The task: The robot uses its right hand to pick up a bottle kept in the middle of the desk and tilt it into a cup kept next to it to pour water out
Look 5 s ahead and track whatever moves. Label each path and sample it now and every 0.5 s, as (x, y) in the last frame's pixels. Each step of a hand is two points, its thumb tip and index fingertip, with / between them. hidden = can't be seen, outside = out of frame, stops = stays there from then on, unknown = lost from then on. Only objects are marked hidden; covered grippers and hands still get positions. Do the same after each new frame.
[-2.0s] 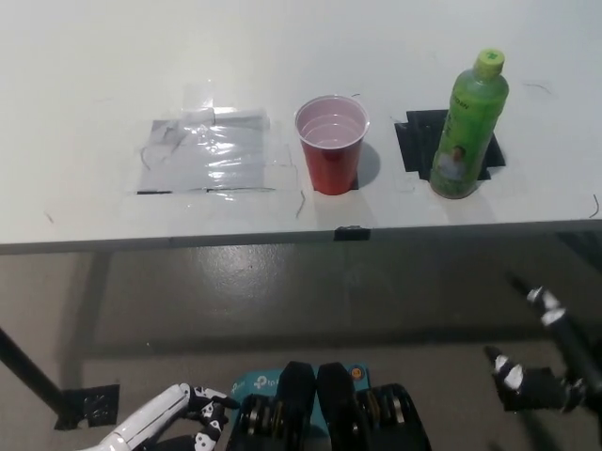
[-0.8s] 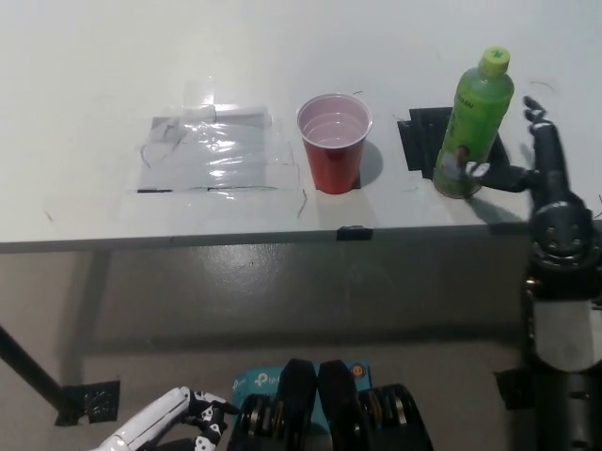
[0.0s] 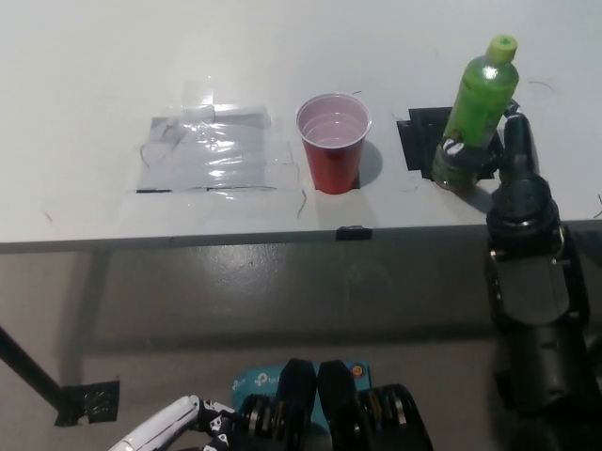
green bottle: (476, 116) (469, 106) (465, 117) (452, 110) (418, 119) (416, 109) (421, 98) (463, 79) (471, 63) (446, 61) (457, 55)
left robot hand: (228, 422)/(250, 416) (238, 422)/(262, 416) (239, 422)/(263, 417) (238, 420)/(262, 415) (237, 419)/(259, 413) (235, 417)/(257, 411) (233, 415)/(256, 409) stops
right robot hand: (442, 144)/(491, 97) (438, 119)/(478, 90) (437, 130)/(475, 99) (441, 134)/(447, 83) (410, 143)/(406, 95) (415, 133)/(407, 85) (422, 121)/(407, 77) (454, 97)/(437, 62) (461, 82)/(443, 48) (438, 79)/(418, 45) (449, 73)/(429, 38)

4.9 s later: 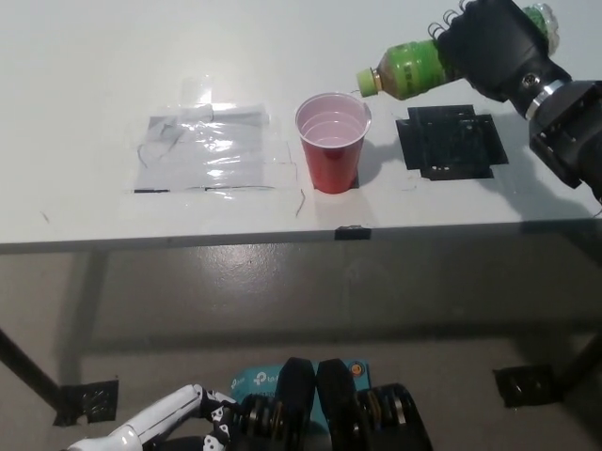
green bottle: (461, 55) (442, 55) (426, 71) (412, 111) (424, 135) (445, 126) (460, 124) (463, 128) (464, 129) (472, 132) (474, 140)
left robot hand: (230, 413)/(252, 408) (230, 414)/(251, 408) (230, 418)/(251, 412) (229, 425)/(251, 418) (229, 431)/(252, 425) (229, 440)/(253, 433) (229, 445)/(253, 439) (229, 447)/(252, 440) (226, 449)/(248, 443) (222, 447)/(243, 441) (217, 441)/(238, 435)
right robot hand: (452, 73)/(433, 39) (433, 73)/(413, 37) (418, 91)/(407, 49) (400, 128)/(414, 80) (400, 147)/(431, 105) (420, 139)/(454, 99) (432, 139)/(473, 95) (430, 145)/(483, 87) (428, 143)/(495, 72) (433, 159)/(510, 83) (433, 199)/(508, 123)

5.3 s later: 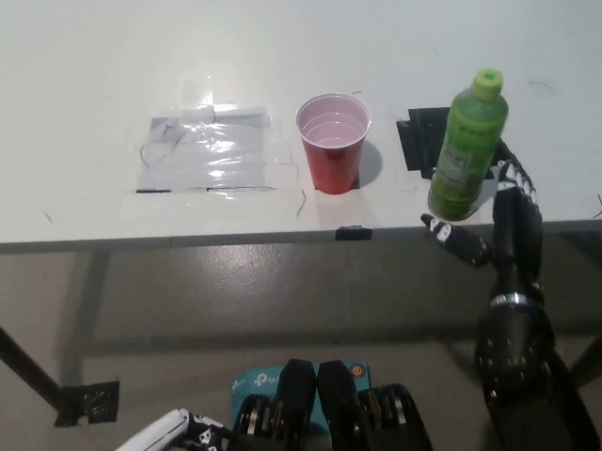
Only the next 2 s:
right robot hand: (422, 217)/(497, 138) (474, 307)/(556, 219) (451, 387)/(498, 301) (449, 378)/(472, 309) (449, 379)/(465, 312)

